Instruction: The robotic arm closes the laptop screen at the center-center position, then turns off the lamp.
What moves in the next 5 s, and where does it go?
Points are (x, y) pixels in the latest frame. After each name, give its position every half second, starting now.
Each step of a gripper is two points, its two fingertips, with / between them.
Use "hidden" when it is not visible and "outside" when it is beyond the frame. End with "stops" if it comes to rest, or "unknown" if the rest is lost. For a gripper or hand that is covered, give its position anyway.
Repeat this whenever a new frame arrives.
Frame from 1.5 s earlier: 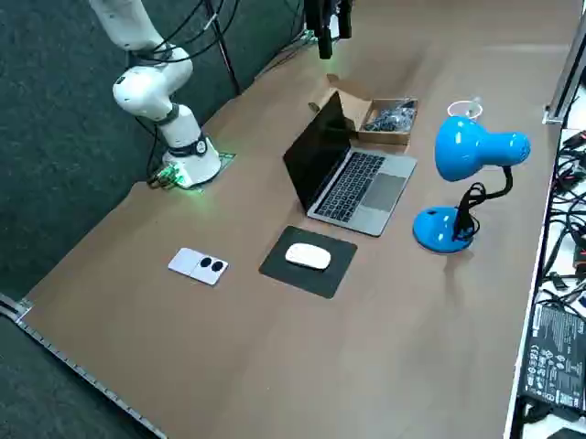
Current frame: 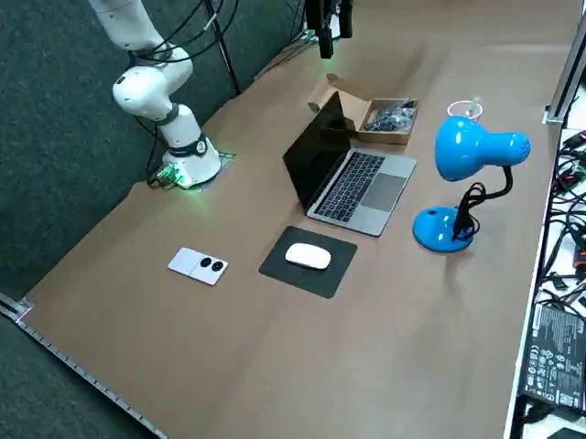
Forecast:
black robot gripper: (327, 57)/(346, 37) (305, 47)/(325, 28) (284, 37)/(305, 20) (267, 58)/(287, 41) (257, 73)/(273, 60) (263, 82)/(270, 76) (273, 99)/(279, 94) (283, 116)/(288, 112) (293, 127)/(297, 124) (302, 128)/(307, 124) (312, 129)/(316, 125)

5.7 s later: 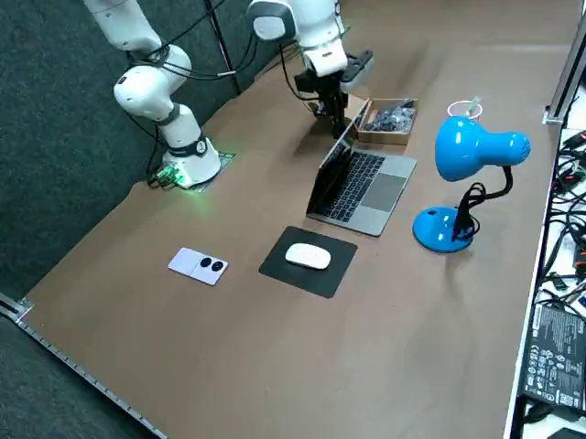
silver laptop: (359, 175) (360, 179) (361, 184) (363, 188) stops
black robot gripper: (338, 137)/(342, 134) (350, 149)/(355, 146) (363, 162)/(367, 158) (375, 174)/(379, 170) (384, 173)/(387, 169) (390, 169)/(394, 164) (395, 163)/(399, 159) (400, 157)/(405, 153) (404, 150)/(409, 146) (407, 143)/(413, 139) (415, 149)/(421, 145)

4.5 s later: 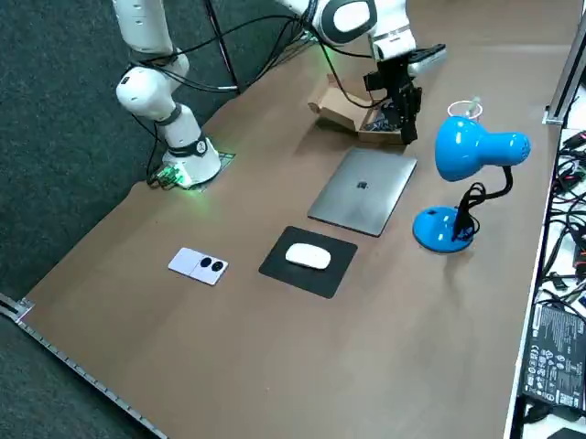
black robot gripper: (407, 143)/(413, 139) (415, 149)/(421, 145) (422, 155)/(428, 152) (425, 172)/(431, 169) (428, 189)/(434, 187) (427, 196)/(433, 193) (427, 202)/(433, 199) (427, 207)/(434, 204) (429, 210)/(435, 207) stops

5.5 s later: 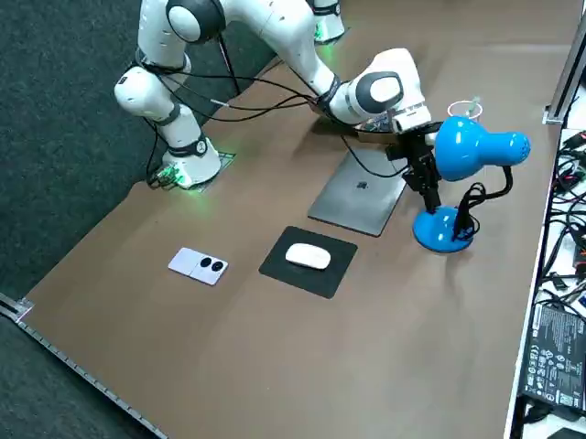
black robot gripper: (431, 212)/(437, 209) (431, 213)/(438, 209) (432, 213)/(438, 210) (433, 213)/(439, 210) (433, 213)/(440, 210) (435, 213)/(442, 210) (438, 213)/(445, 210) (443, 212)/(449, 209) (447, 207)/(453, 205) (446, 184)/(453, 182) (446, 161)/(452, 158)

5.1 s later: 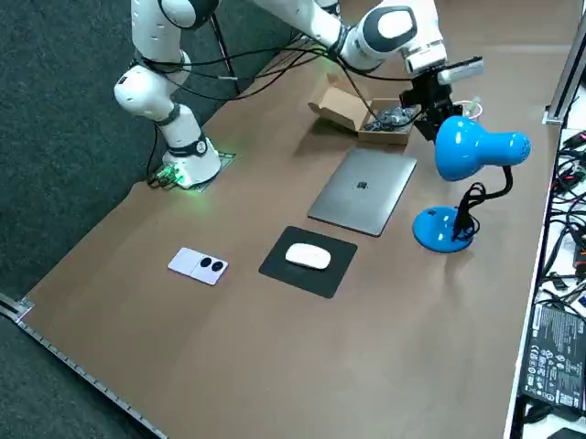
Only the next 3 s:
black robot gripper: (446, 157)/(452, 155) (421, 120)/(428, 117) (396, 84)/(403, 80) (367, 63)/(379, 54) (336, 49)/(356, 33) (319, 54)/(341, 34) (309, 68)/(330, 46)

